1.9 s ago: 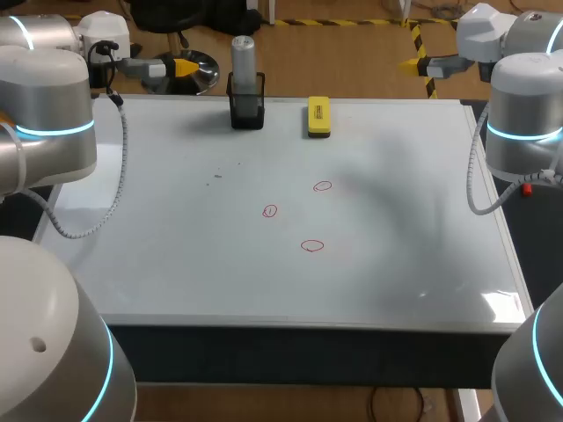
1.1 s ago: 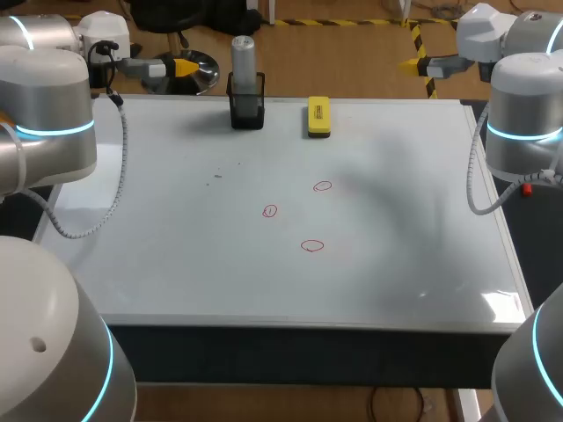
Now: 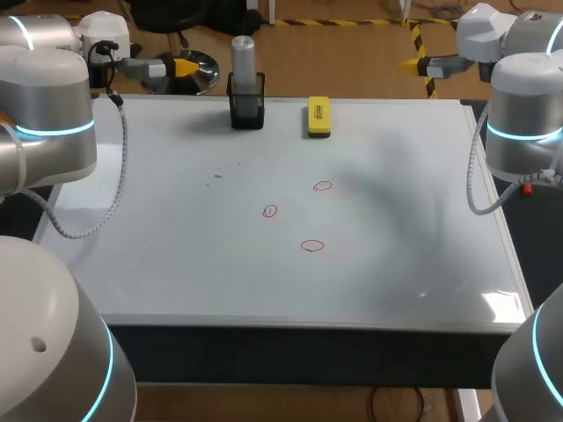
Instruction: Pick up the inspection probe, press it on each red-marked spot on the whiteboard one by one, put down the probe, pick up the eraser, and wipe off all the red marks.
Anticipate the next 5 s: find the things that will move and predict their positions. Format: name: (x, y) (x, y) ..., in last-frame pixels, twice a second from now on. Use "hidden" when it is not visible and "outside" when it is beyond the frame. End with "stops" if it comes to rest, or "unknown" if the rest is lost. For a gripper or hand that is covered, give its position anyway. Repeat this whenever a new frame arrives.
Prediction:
robot's left gripper: (166, 56) (166, 56) (166, 56) (179, 55) (206, 58) (230, 57) (243, 63) (252, 66) stops

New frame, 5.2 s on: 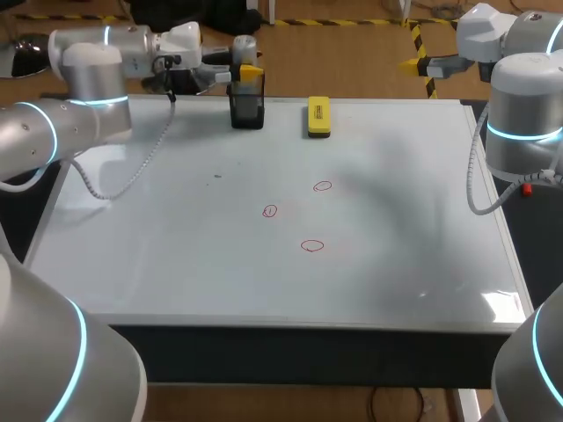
silver inspection probe: (246, 77) (242, 57) (238, 37) (223, 31) (201, 45) (192, 64) (192, 79) (192, 88) stops
robot's left gripper: (256, 60) (256, 38) (249, 13) (236, 5) (206, 23) (200, 42) (200, 58) (198, 68) stops
robot's right gripper: (427, 47) (427, 47) (427, 47) (427, 47) (427, 47) (427, 47) (427, 47) (427, 47) (427, 47) (423, 48) (390, 37)

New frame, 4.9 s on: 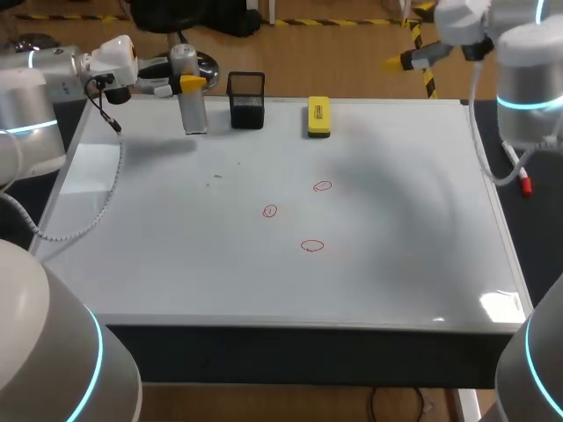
robot's right gripper: (397, 39) (371, 42) (356, 55) (347, 63) (339, 71) (331, 81) (325, 91) (323, 98) (321, 105) (318, 109) (320, 115)

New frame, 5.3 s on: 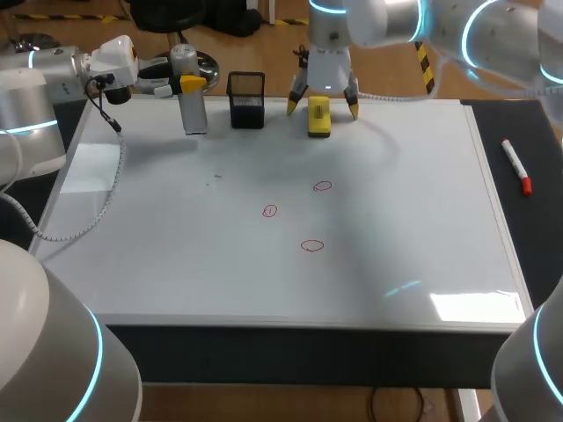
yellow whiteboard eraser: (318, 117) (318, 117) (318, 117) (318, 114) (326, 105) (346, 85) (373, 68) (396, 79) (402, 85) (405, 89) (406, 90)
robot's right gripper: (323, 116) (321, 114) (317, 115) (318, 111) (328, 102) (350, 82) (379, 63) (407, 76) (416, 86) stops

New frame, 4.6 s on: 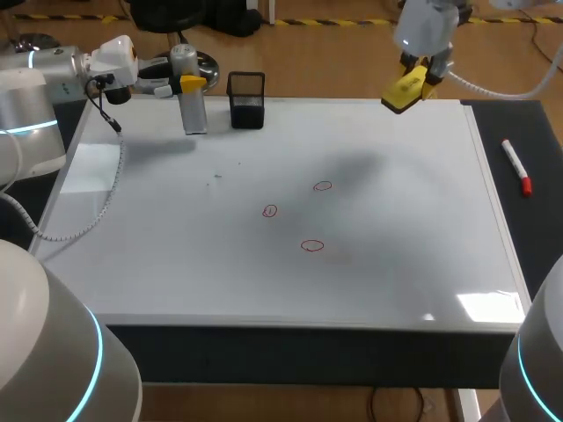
silver inspection probe: (190, 89) (194, 90) (223, 105) (244, 128) (252, 144) (261, 158) (265, 166) (266, 168) (260, 152) (250, 133) (224, 108)
robot's left gripper: (197, 69) (198, 69) (230, 85) (253, 108) (261, 124) (271, 139) (274, 147) (275, 149) (276, 146) (259, 113) (233, 84)

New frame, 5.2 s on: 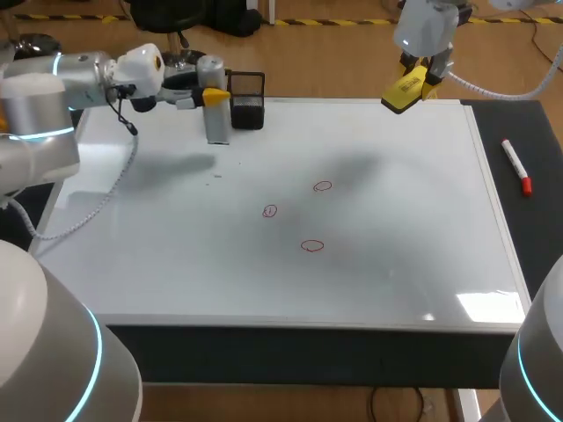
silver inspection probe: (214, 100) (200, 99) (197, 103) stops
yellow whiteboard eraser: (406, 90) (406, 90) (406, 90) (400, 97) (369, 118) (320, 144) (289, 167) (270, 186) (263, 198) stops
robot's left gripper: (224, 80) (209, 79) (206, 83) stops
robot's right gripper: (416, 87) (416, 87) (416, 87) (416, 87) (379, 112) (321, 141) (289, 163) (273, 182) (268, 195) (266, 193) (267, 190)

